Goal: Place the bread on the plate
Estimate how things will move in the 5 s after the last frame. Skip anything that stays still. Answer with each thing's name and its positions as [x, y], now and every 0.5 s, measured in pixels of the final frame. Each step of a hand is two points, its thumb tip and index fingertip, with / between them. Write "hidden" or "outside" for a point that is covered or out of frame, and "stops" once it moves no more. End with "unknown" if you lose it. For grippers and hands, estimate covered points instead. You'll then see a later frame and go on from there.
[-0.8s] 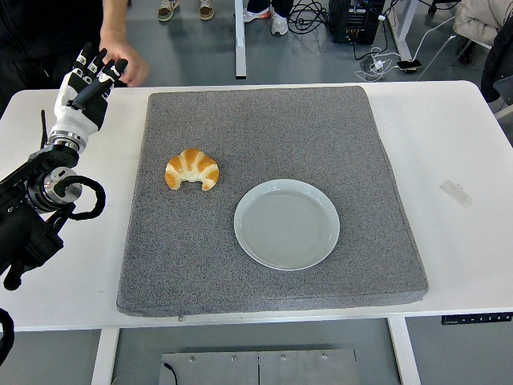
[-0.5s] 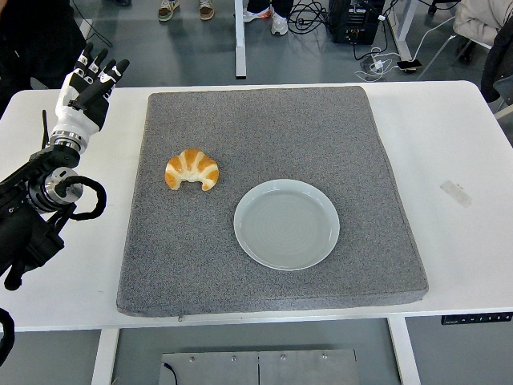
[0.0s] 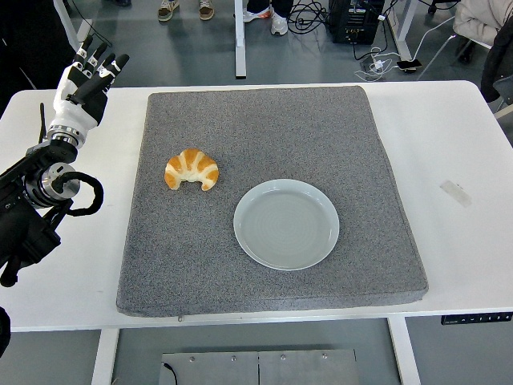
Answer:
robot hand: [127, 57]/[90, 38] [131, 55]/[96, 20] [161, 100]/[143, 44] [185, 141]/[184, 70] [188, 167]/[198, 96] [183, 176]/[202, 107] [185, 180]/[206, 115] [192, 185]/[213, 122] [195, 190]/[216, 128] [197, 188]/[216, 134] [201, 184]/[217, 145]

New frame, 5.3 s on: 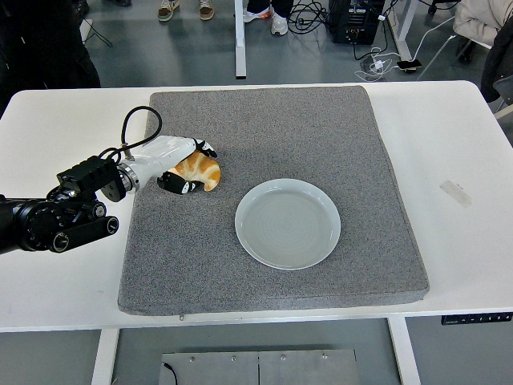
croissant bread: [195, 169] [191, 142] [180, 84] [235, 79] [277, 105] [291, 154] [297, 195] [293, 218] [290, 224] [289, 220] [289, 216]
robot hand: [200, 184]/[216, 156] [197, 156]/[212, 131] [188, 99]/[203, 71] [243, 96]/[264, 65] [284, 121]/[309, 93] [295, 167]/[321, 145] [298, 205]/[324, 185] [293, 226]/[318, 207] [290, 232]/[319, 207] [289, 231]/[328, 185] [282, 208]/[319, 139]

